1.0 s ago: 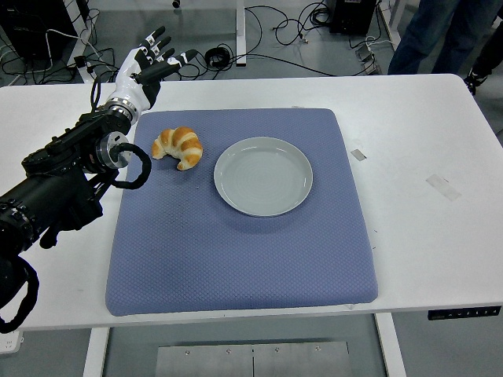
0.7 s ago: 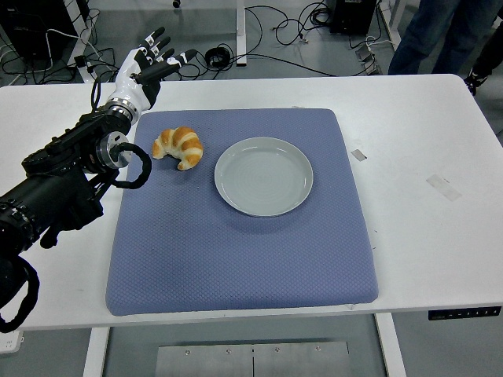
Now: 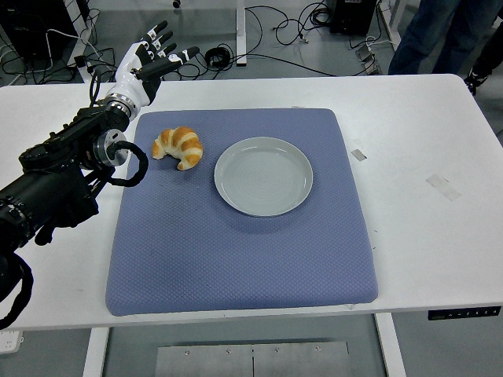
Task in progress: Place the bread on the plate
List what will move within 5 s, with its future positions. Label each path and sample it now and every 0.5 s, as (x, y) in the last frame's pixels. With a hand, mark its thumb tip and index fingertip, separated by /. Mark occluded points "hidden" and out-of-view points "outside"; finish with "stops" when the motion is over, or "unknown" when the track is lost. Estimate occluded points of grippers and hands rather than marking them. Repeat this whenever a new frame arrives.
five-fingered robot hand: (198, 50)/(166, 23) (187, 43)/(154, 12) (187, 44)/(154, 13) (198, 56)/(169, 19) (205, 88)/(191, 38) (185, 108)/(191, 51) (170, 126)/(186, 71) (161, 147)/(184, 98) (165, 154)/(190, 107) (171, 155)/(192, 121) (177, 156)/(193, 129)

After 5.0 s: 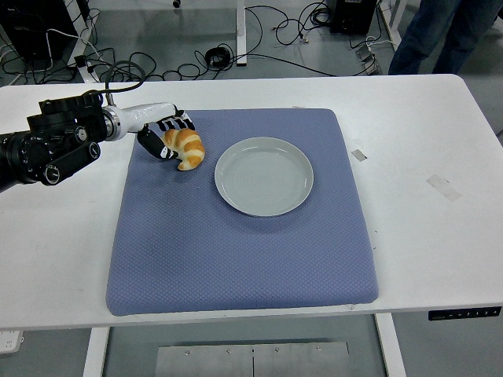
croissant bread: (182, 148) (178, 138) (204, 120) (240, 123) (249, 132) (260, 145) (259, 156) (259, 156) (258, 162) stops
five-fingered robot hand: (177, 156)/(193, 129) (174, 139)/(189, 120) (200, 121)/(213, 100) (236, 124)/(249, 103) (246, 134)/(260, 114) (258, 145)/(272, 126) (256, 156)/(271, 137) (258, 156)/(272, 137) (256, 166)/(274, 131) (282, 125)/(300, 69) (287, 85)/(296, 21)

